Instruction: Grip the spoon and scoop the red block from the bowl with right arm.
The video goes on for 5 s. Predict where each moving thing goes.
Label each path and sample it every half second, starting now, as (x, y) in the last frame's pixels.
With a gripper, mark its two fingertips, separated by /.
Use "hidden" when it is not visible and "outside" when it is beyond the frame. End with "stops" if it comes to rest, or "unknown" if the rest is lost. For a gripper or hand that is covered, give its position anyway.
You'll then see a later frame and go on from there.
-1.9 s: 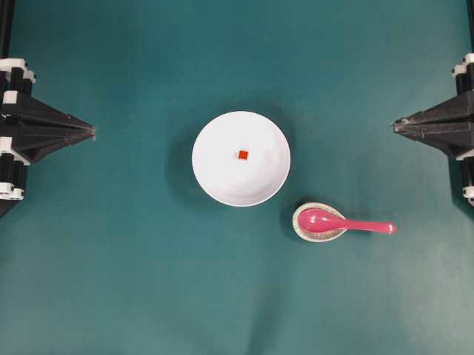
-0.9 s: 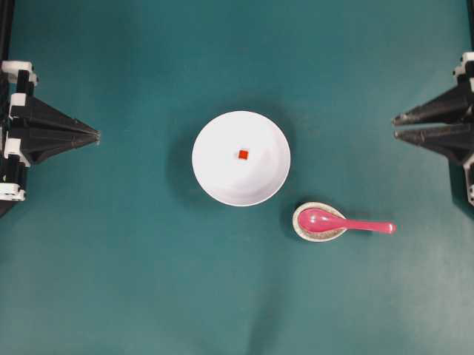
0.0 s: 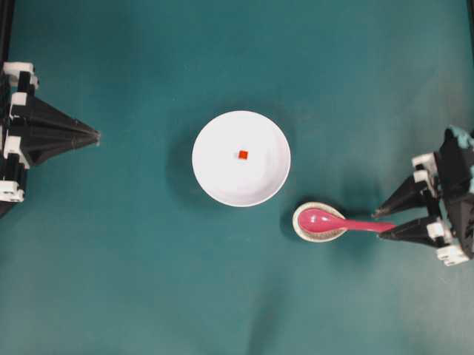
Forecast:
pink spoon: (342, 223) (342, 223) (341, 223) (340, 223) (336, 225) (324, 224) (302, 193) (283, 174) (275, 152) (274, 150) (260, 151)
red block: (243, 155) (243, 155) (243, 155) (243, 155) (243, 155) (243, 155) (243, 155) (243, 155) (243, 155) (243, 155) (231, 158)
left gripper: (100, 135)/(100, 139) (100, 135)/(100, 140) (101, 136)/(101, 141) (101, 137)/(101, 142) (101, 138)/(101, 142) (101, 138)/(101, 143) (101, 140)/(101, 145) (100, 143)/(100, 148) stops
right gripper: (373, 214)/(378, 235) (367, 216)/(369, 235) (366, 214)/(368, 233) (368, 211)/(369, 228) (366, 214)/(366, 229) (356, 214)/(355, 228) (338, 181)/(338, 195) (320, 158)/(318, 171) (301, 140)/(300, 151) (294, 141)/(293, 151) (279, 142)/(278, 152)

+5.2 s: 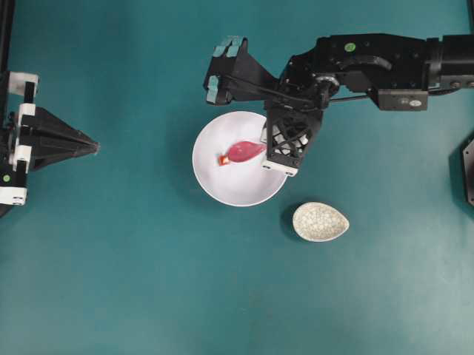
pink spoon: (252, 150) (248, 155) (243, 159) (239, 162) (249, 163) (259, 168) (263, 169) (258, 166) (254, 157) (260, 147) (264, 138)
red block: (224, 160) (220, 160) (217, 161) (214, 160) (224, 162) (235, 167) (239, 168) (232, 164) (226, 154) (234, 144) (238, 135)
left gripper: (99, 145)/(99, 149) (99, 145)/(99, 149) (99, 145)/(99, 149) (99, 145)/(99, 149) (99, 145)/(99, 149) (99, 145)/(99, 149) (99, 145)/(99, 149) (98, 145)/(98, 149) (98, 145)/(98, 149) (93, 142)/(93, 147) (88, 141)/(88, 145)
right gripper: (270, 141)/(270, 152) (268, 146)/(268, 156) (265, 151)/(265, 161) (263, 154)/(263, 163) (276, 156)/(276, 165) (288, 160)/(287, 170) (292, 162)/(291, 173) (287, 160)/(286, 170) (287, 151)/(286, 163) (301, 138)/(300, 153) (308, 128)/(306, 145)

